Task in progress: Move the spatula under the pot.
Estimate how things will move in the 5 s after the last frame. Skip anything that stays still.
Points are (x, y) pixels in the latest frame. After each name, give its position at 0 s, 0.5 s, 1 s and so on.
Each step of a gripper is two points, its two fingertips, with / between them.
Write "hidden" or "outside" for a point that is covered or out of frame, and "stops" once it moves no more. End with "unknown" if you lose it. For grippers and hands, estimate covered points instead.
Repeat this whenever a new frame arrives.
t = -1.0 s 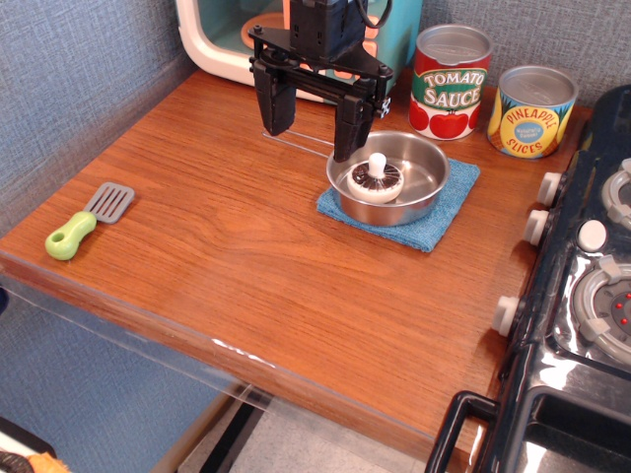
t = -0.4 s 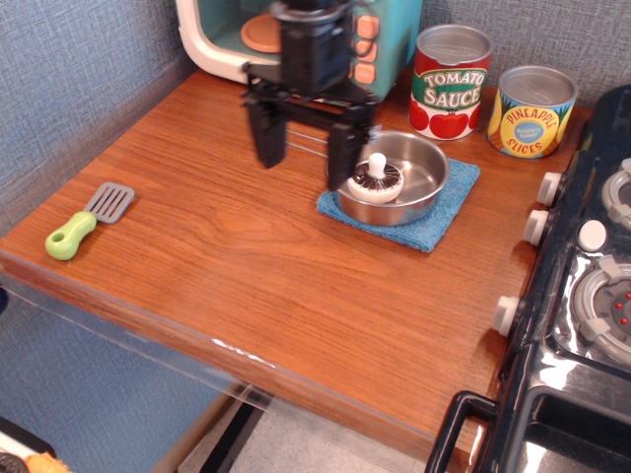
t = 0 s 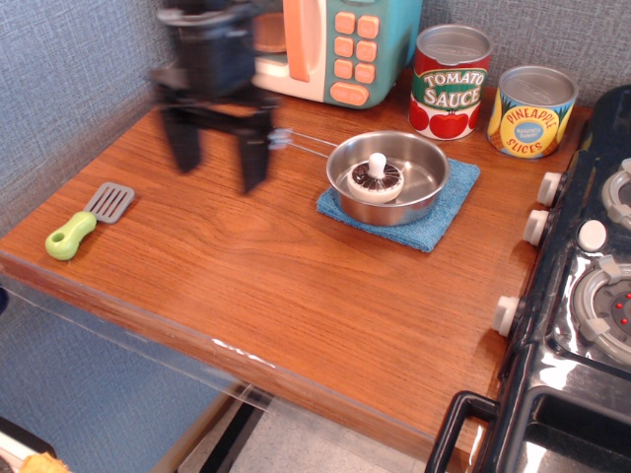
spatula with green handle: (92, 219) (91, 218) (86, 217) (88, 217) (90, 217) (203, 255) (317, 294) (333, 308) (341, 301) stops
black robot gripper: (187, 169)/(251, 190) (47, 206)/(104, 229) (10, 232)/(65, 248) (28, 239)/(72, 253) (45, 246)/(79, 258) (159, 288)/(195, 304) (273, 329)/(312, 350) (275, 345)/(324, 372) (265, 334)/(328, 373) (219, 278)/(293, 314) (194, 269)/(264, 305)

